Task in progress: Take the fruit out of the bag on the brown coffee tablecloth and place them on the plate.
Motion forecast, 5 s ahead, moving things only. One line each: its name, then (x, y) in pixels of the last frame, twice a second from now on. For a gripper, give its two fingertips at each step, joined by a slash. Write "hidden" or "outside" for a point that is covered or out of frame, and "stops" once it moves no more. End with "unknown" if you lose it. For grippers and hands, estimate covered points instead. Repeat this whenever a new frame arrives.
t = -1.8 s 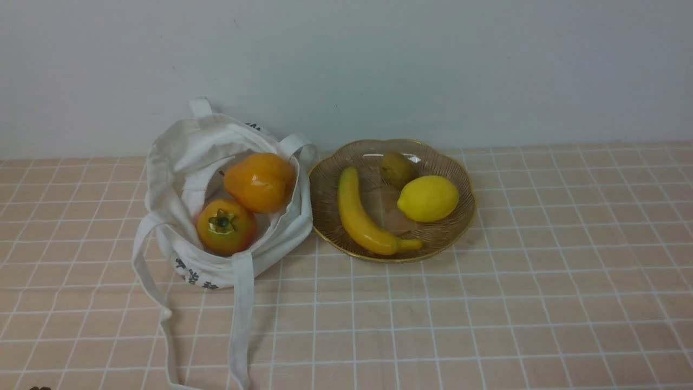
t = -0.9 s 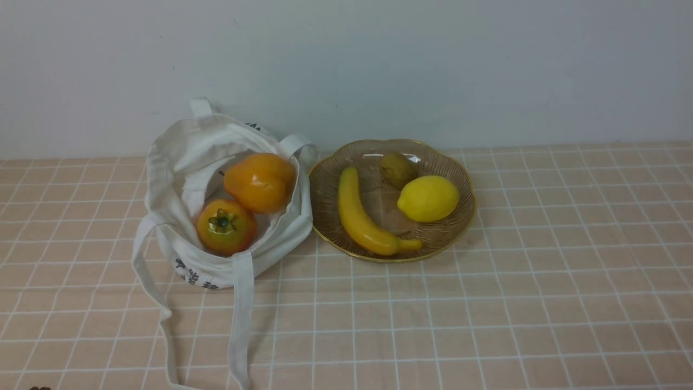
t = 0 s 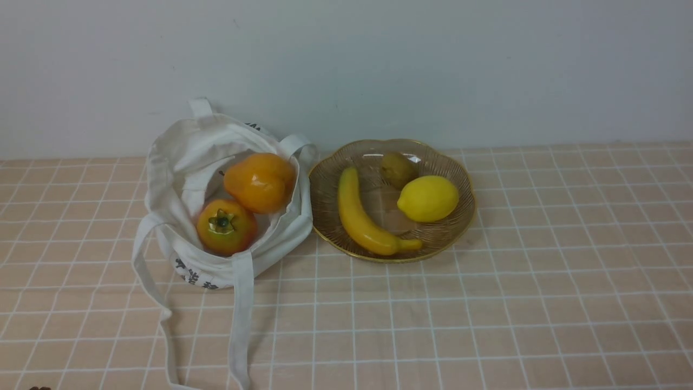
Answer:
orange citrus fruit: (261, 182) (261, 182) (261, 182) (261, 182) (261, 182) (261, 182) (261, 182) (269, 186) (281, 185) stops
robot's left gripper: outside outside (96, 363)/(96, 363) (85, 240)/(85, 240) (178, 244)/(180, 244) (198, 187)/(235, 168) (230, 189)/(255, 151) (242, 195)/(259, 159) (253, 175)/(253, 175) (249, 185)/(258, 166) (238, 190)/(256, 144)

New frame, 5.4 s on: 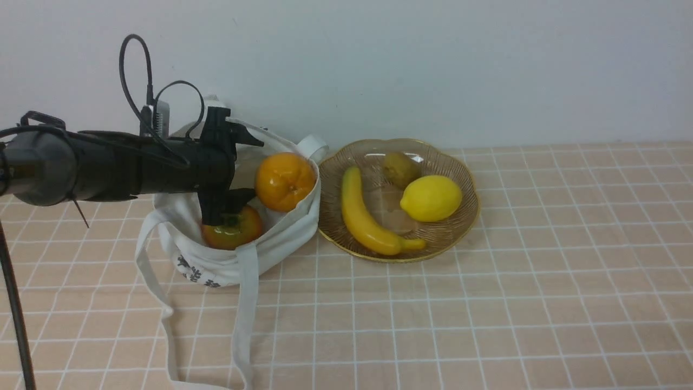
red-orange tomato with green stem: (233, 226) (235, 225) (234, 225) (233, 224) (230, 223) (228, 222) (222, 221) (218, 166) (317, 151) (388, 179) (401, 204)
orange citrus fruit: (286, 182) (290, 182) (281, 183) (273, 184) (271, 184) (269, 184) (266, 185) (247, 205) (230, 221) stops
yellow lemon: (431, 198) (435, 197) (435, 197) (435, 197) (435, 197) (435, 197) (435, 197) (435, 197) (435, 197) (439, 193) (444, 186)
robot's left gripper: (257, 193)/(260, 151) (265, 187)/(269, 171) (224, 108)/(224, 108) (194, 179)/(197, 179) (197, 199)/(240, 206) (202, 213)/(247, 225) (204, 216)/(246, 227) (160, 150)/(211, 161) (322, 135)/(372, 138) (366, 168)/(412, 168) (364, 169)/(407, 171)

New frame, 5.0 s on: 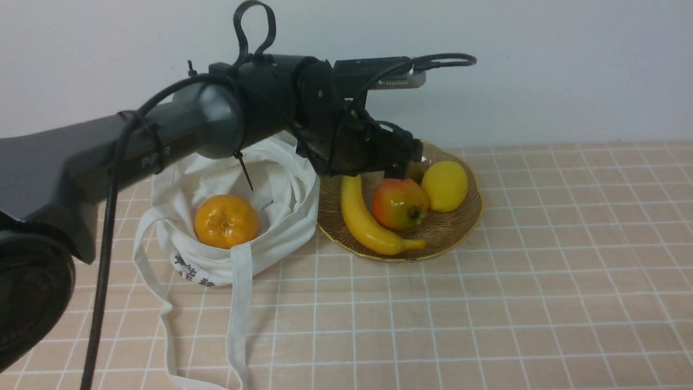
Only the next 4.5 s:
robot's left gripper: (364, 169)/(407, 171) (226, 57)/(226, 57) (186, 257)/(186, 257) (173, 370)/(173, 370) (153, 389)/(153, 389) (49, 380)/(49, 380) outside stops

